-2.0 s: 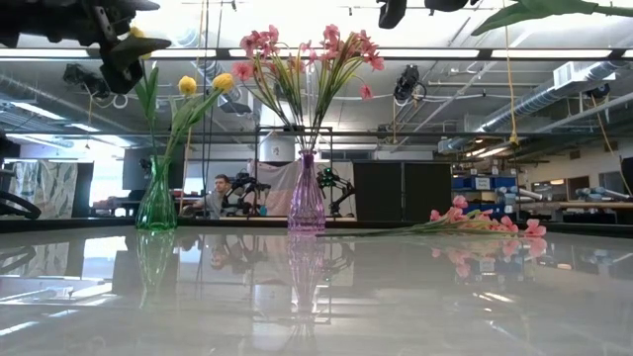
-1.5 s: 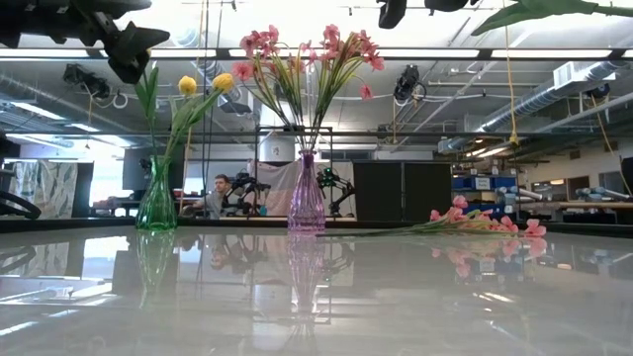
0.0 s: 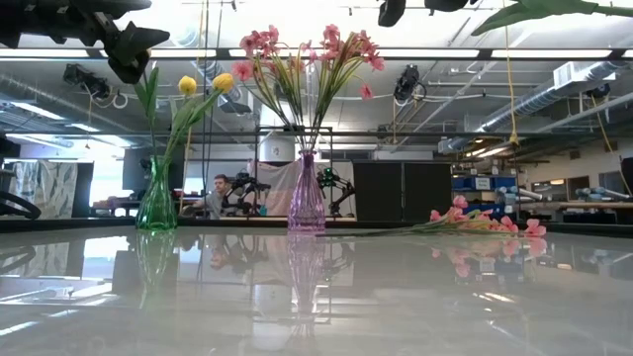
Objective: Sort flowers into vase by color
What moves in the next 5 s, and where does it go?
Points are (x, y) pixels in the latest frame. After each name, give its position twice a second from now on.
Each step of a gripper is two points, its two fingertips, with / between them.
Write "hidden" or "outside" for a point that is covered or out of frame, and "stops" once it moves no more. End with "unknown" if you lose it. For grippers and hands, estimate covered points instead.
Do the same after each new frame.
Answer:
pink flower bunch: (461, 223) (461, 223) (461, 223) (461, 223) (461, 223) (461, 223) (461, 223) (461, 224) (462, 224) (463, 224) (441, 219)
robot's right gripper: outside outside outside/(349, 23) (383, 91)/(405, 113) (407, 142)/(436, 158) (417, 172)/(441, 190) (392, 191)/(410, 209) (398, 219)/(419, 235) (412, 226)/(428, 236) (427, 231)/(436, 237) (430, 232)/(430, 232)

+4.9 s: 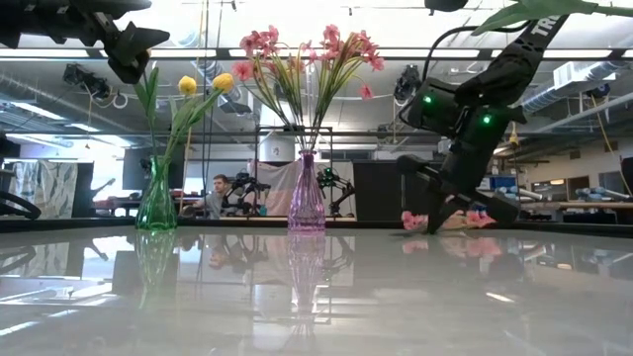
pink flower bunch: (447, 222) (416, 207) (432, 192) (438, 176) (432, 168) (432, 166) (428, 163) (422, 155) (416, 128) (409, 102) (397, 95)
robot's left gripper: (168, 35)/(151, 5) (168, 35)/(151, 5) (168, 35)/(151, 5) (168, 35)/(151, 5) (174, 45)/(165, 13) (180, 53)/(180, 18) (238, 50)/(238, 17) (274, 59)/(274, 25) (317, 26)/outside (338, 15)/outside (348, 14)/outside
robot's right gripper: (432, 233)/(432, 233) (422, 196)/(422, 197) (437, 157)/(437, 157) (437, 138)/(437, 138) (431, 130)/(431, 130) (430, 128)/(430, 128) (425, 122)/(425, 122) (421, 118)/(421, 118) (409, 93)/(409, 93) (401, 55)/(401, 55) (398, 40)/(398, 40)

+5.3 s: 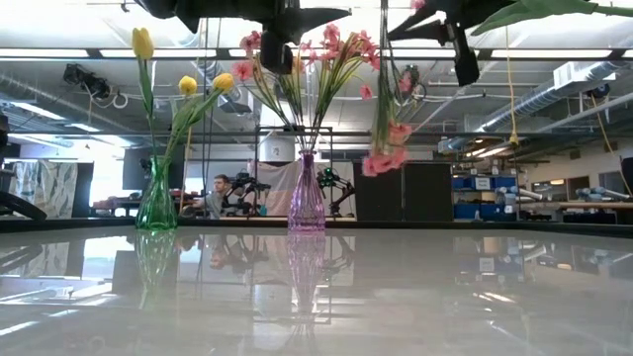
pink flower bunch: (387, 99) (382, 99) (373, 104) (377, 106) (374, 109) (375, 110) (373, 110) (374, 108) (383, 90) (403, 60) (408, 55)
robot's left gripper: (347, 10)/outside (344, 22)/outside (339, 40)/(346, 5) (341, 36)/outside (360, 47)/(366, 11) (360, 48)/(365, 14) (360, 47)/(365, 14) (360, 46)/(365, 13) (360, 33)/(362, 19) (360, 29)/(360, 28) (359, 25)/(359, 25)
robot's right gripper: (390, 39)/(390, 40) (381, 34)/(381, 34) (369, 39)/(369, 39) (371, 41)/(371, 41) (371, 37)/(371, 37) (371, 35)/(371, 35) (372, 37)/(372, 38) (366, 43)/(366, 43) (361, 37)/(361, 37) (362, 35)/(362, 35) (372, 10)/(375, 21)

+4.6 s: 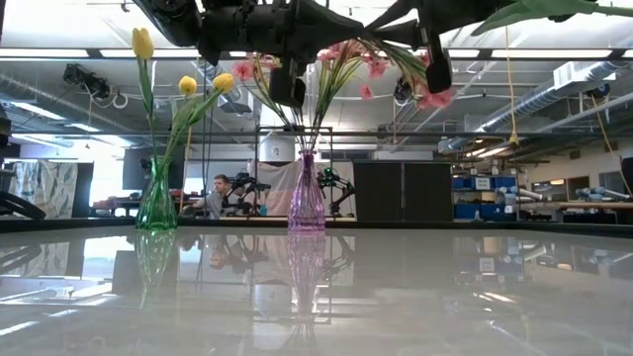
pink flower bunch: (404, 61) (408, 53) (415, 22) hidden hidden hidden hidden hidden hidden hidden hidden
robot's left gripper: (360, 28)/(360, 27) (359, 24)/(359, 24) outside outside outside outside outside outside outside outside outside
robot's right gripper: (361, 33)/(361, 35) (378, 7)/(382, 20) outside outside outside outside stops

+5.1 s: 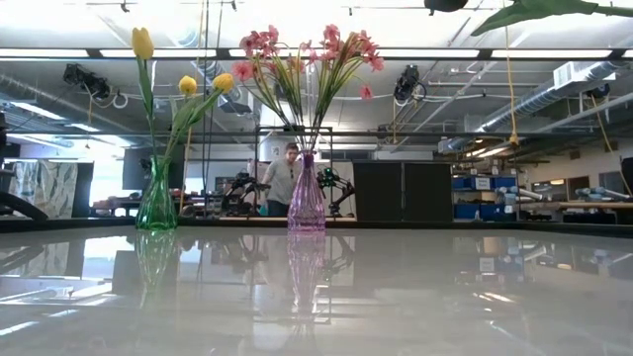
pink flower bunch: hidden hidden hidden hidden (278, 6) (298, 10) (318, 15) (320, 18) (323, 22) (331, 24) (339, 27)
robot's left gripper: outside outside outside outside outside outside (322, 18)/(322, 18) (323, 27)/(323, 27) (325, 41)/(325, 41) (332, 52)/(332, 52) (334, 65)/(334, 65)

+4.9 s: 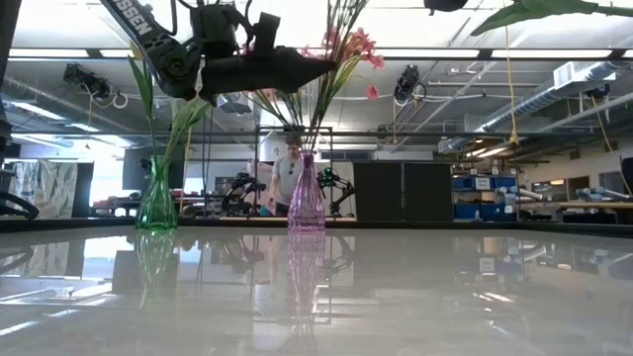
pink flower bunch: (339, 27) (337, 29) (341, 34) stops
robot's left gripper: (335, 64)/(335, 64) (332, 63)/(332, 63) (336, 74)/(336, 74) (335, 85)/(335, 85) (335, 89)/(335, 89) (335, 89)/(335, 88) (334, 87)/(335, 87) (333, 90)/(336, 88) (333, 88)/(336, 86) (331, 84)/(334, 82) (333, 81)/(335, 79)

